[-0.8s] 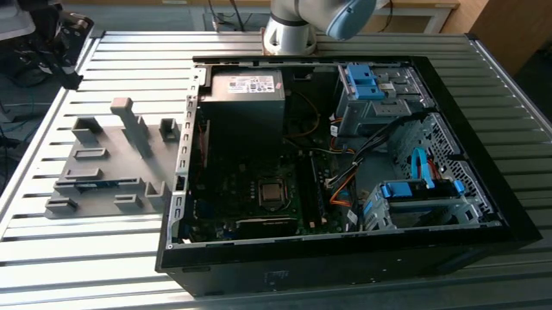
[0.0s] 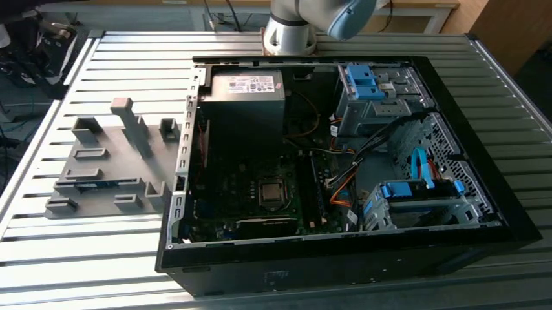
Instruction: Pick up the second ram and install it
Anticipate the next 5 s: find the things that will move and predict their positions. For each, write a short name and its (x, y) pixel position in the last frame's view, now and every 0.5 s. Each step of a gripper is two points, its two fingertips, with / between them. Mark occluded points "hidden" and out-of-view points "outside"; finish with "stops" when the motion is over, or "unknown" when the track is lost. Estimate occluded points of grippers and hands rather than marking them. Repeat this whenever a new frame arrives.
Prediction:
gripper: (62, 95)/(62, 95) (53, 101)/(53, 101) (43, 102)/(43, 102) stops

